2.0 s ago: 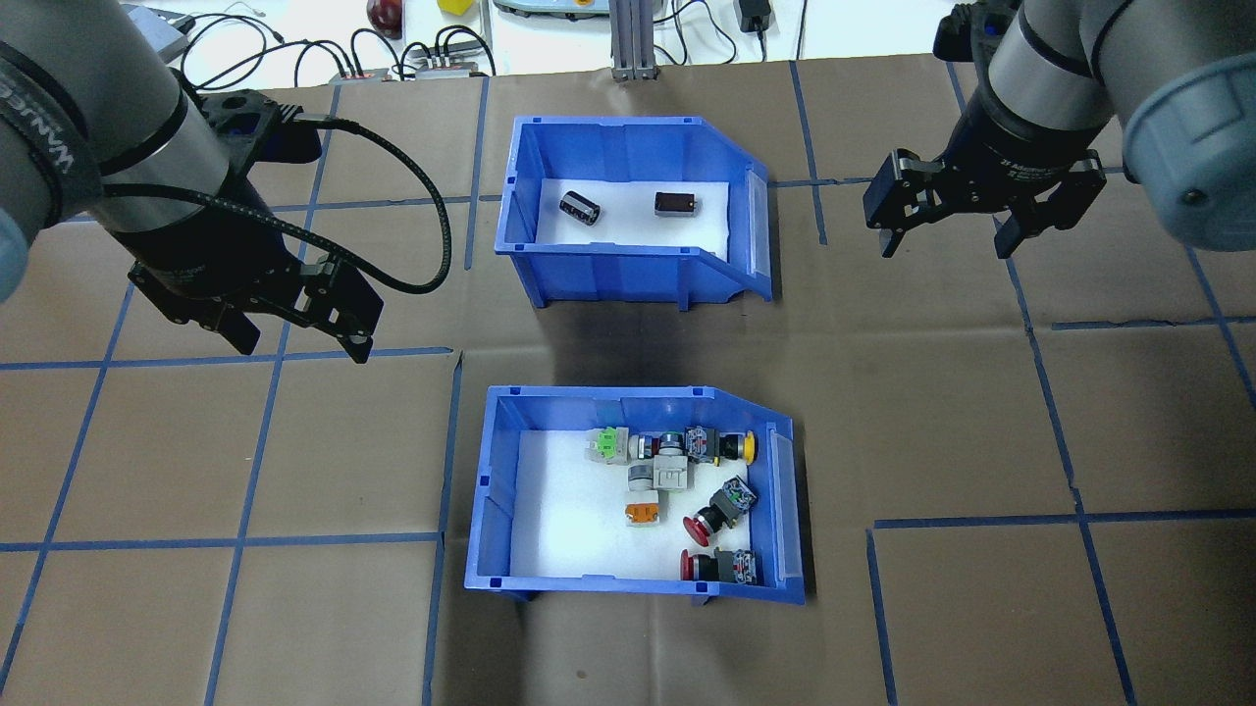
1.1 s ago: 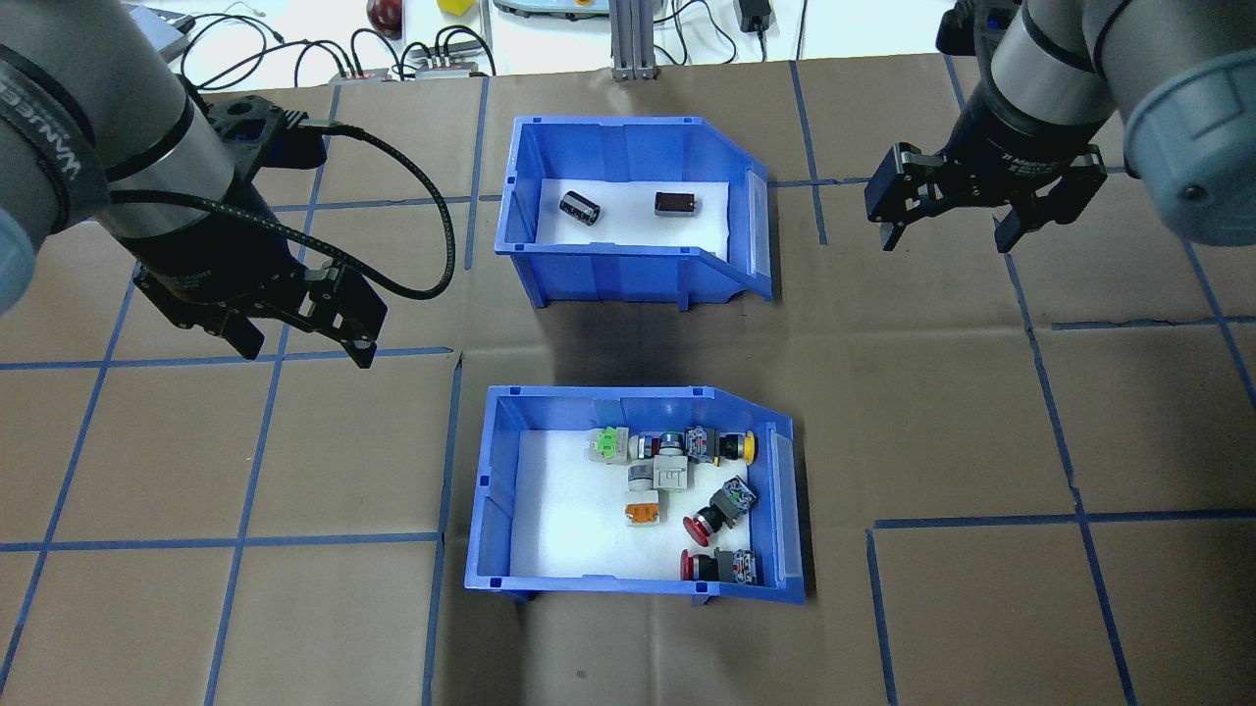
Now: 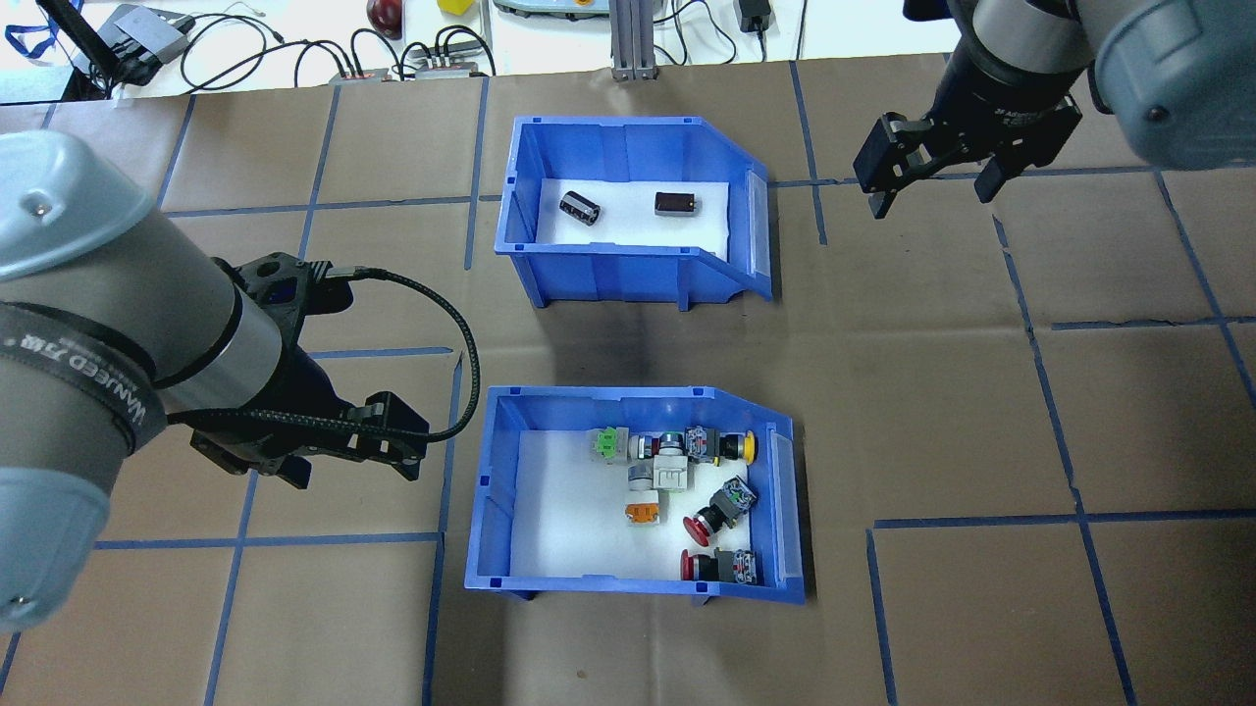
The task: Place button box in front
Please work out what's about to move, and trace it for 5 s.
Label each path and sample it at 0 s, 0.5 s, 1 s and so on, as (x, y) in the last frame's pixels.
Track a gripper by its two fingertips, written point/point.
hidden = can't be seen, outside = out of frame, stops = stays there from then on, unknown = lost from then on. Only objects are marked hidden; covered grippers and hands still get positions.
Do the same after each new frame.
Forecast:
blue bin with push buttons: (634, 492) (634, 492) (634, 492) (634, 492) (634, 492) (634, 493) (631, 500) (634, 510) (621, 460) (572, 351) (578, 252)
blue bin with black capacitors: (634, 212) (634, 212) (634, 212) (634, 212) (634, 212) (634, 212) (634, 212) (636, 201) (722, 131) (874, 93) (983, 120)
robot's left gripper: (329, 503)/(431, 476) (403, 607)/(490, 525) (490, 660)/(534, 549) (548, 663)/(569, 556) (568, 658)/(583, 558) (583, 664)/(594, 584) (603, 613)/(603, 613) (602, 608)/(602, 608) (587, 561)/(587, 561) (537, 443)/(537, 443) (552, 323)/(552, 323)
robot's right gripper: (867, 199)/(957, 174) (808, 179)/(867, 129) (702, 183)/(728, 121) (621, 231)/(628, 167) (602, 269)/(605, 208) (603, 286)/(607, 240) (604, 274)/(605, 263) (617, 244)/(618, 238) (703, 174)/(703, 167) (861, 140)/(860, 134) (987, 168)/(986, 162)

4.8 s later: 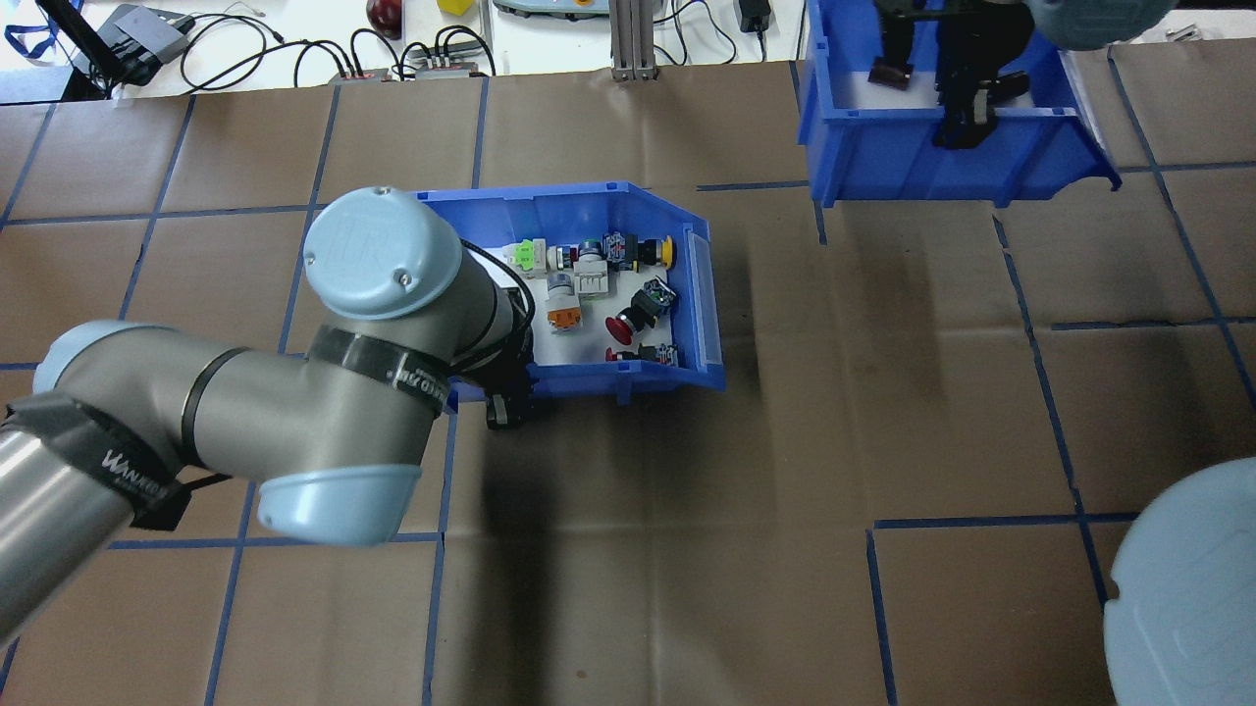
blue bin with push buttons: (559, 294) (599, 214) (634, 195) (655, 194) (656, 201) (657, 212) stops
blue bin with black capacitors: (952, 90) (1008, 152) (1007, 200) (1008, 228) (1009, 234) (1011, 262) (1010, 303) (1006, 335) (950, 369) (836, 386) (742, 414)
robot's left gripper: (532, 377)/(532, 377) (590, 276)/(590, 276) (625, 244)/(625, 244) (644, 255)/(644, 254) (644, 267)/(644, 254) (623, 293)/(631, 227) (591, 274)/(601, 205) (508, 289)/(558, 218) (350, 284)/(457, 250) (276, 250)/(378, 263) (279, 280)/(378, 295)
robot's right gripper: (942, 148)/(941, 142) (1007, 211)/(1005, 205) (1008, 272)/(1006, 265) (1010, 297)/(1008, 290) (1014, 303)/(1011, 296) (1026, 331)/(1023, 323) (1026, 379)/(1024, 371) (1018, 432)/(1016, 423) (949, 474)/(948, 463) (822, 481)/(821, 469) (704, 517)/(704, 505)

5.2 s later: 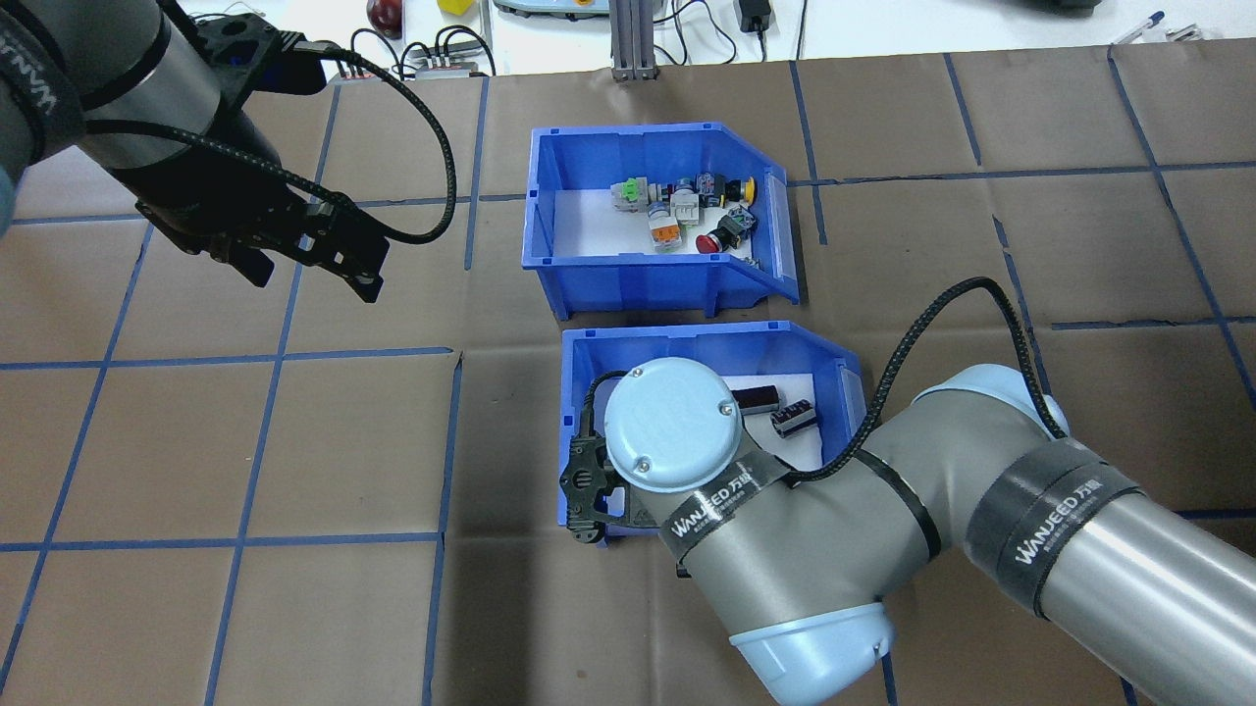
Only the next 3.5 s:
robot's right gripper: (696, 526)/(695, 513) (692, 568)/(690, 479) (712, 548)/(713, 454) (782, 456)/(798, 363) (910, 316)/(961, 240) (936, 246)/(1033, 210) (917, 238)/(1027, 239) (913, 242)/(1022, 248)

